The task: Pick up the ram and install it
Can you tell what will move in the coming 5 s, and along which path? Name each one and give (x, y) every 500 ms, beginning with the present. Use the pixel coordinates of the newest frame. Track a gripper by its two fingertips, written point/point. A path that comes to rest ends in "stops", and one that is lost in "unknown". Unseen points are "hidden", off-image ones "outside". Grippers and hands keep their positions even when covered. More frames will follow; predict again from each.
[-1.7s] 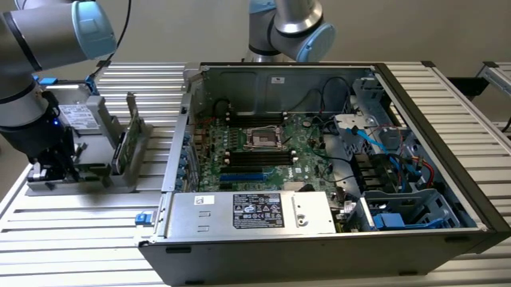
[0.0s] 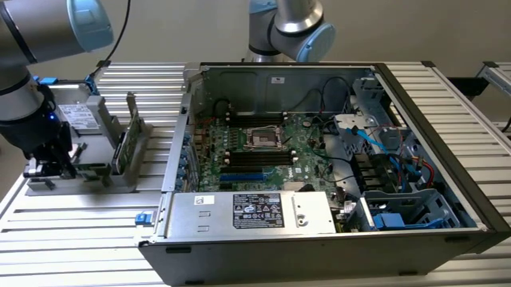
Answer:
green RAM stick: (65, 178) (63, 174) (61, 171) (59, 166) (57, 161) (58, 155) (61, 148) (64, 140) (68, 132) (74, 125) (84, 121)
gripper: (68, 174)/(67, 176) (67, 173)/(66, 174) (65, 170)/(65, 172) (64, 165)/(63, 166) (64, 159)/(64, 161) (66, 153)/(65, 155) (68, 146)/(68, 148) (73, 138)/(72, 140) (78, 130)/(77, 132) (84, 121)/(83, 123) (93, 116)/(93, 118)

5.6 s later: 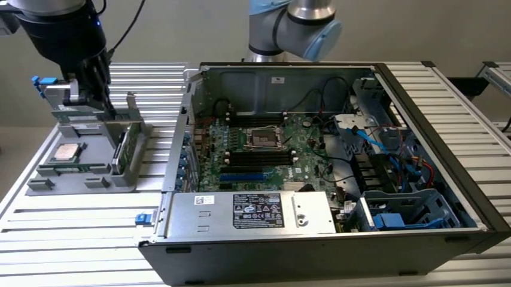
green RAM stick: (97, 116) (110, 114) (122, 112) (135, 109) (150, 107) (165, 106) (180, 104) (194, 104) (208, 105) (223, 105) (236, 107)
gripper: (109, 113)/(108, 115) (121, 111)/(121, 113) (134, 109)/(134, 110) (148, 106)/(148, 108) (161, 104)/(161, 106) (175, 102)/(175, 104) (190, 101)/(190, 103) (204, 101)/(204, 103) (219, 101)/(219, 103) (233, 102)/(233, 104) (247, 104)/(247, 106)

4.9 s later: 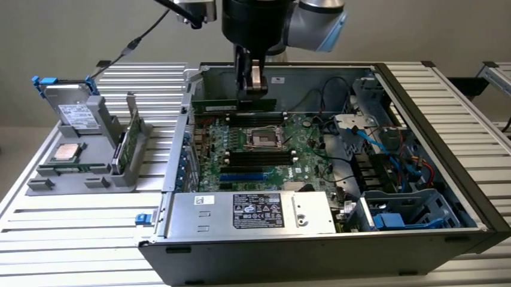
green RAM stick: (234, 106) (244, 110) (255, 113) (260, 117) (263, 120) (264, 122) stops
gripper: (244, 104)/(245, 105) (258, 107)/(258, 108) (265, 111)/(266, 112) (269, 115)/(269, 116) (272, 118)/(272, 120) (273, 120)/(273, 122) (272, 122)/(273, 124) stops

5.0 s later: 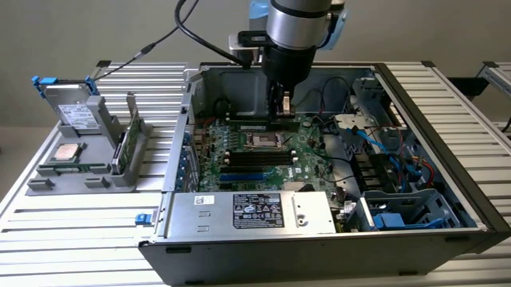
green RAM stick: (264, 126) (264, 127) (264, 127) (264, 128) (264, 128) (264, 130) (263, 133) (262, 135) (262, 138) (261, 141) (260, 144)
gripper: (272, 126)/(272, 127) (272, 126)/(272, 127) (272, 126)/(272, 127) (272, 126)/(272, 127) (271, 127)/(272, 128) (271, 130)/(271, 131) (270, 132)/(270, 134) (269, 134)/(270, 136) (269, 137)/(269, 139) (269, 140)/(269, 142) (268, 144)/(269, 145)

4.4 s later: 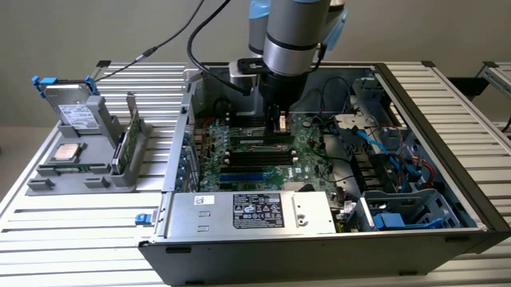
green RAM stick: (261, 140) (261, 144) (260, 147) (260, 149) (260, 151) (260, 151) (260, 152) (260, 154) stops
gripper: (269, 140)/(269, 141) (268, 143)/(269, 144) (268, 146)/(268, 147) (268, 149)/(268, 150) (267, 149)/(268, 151) (267, 150)/(268, 151) (267, 150)/(268, 152) (268, 153)/(268, 154) stops

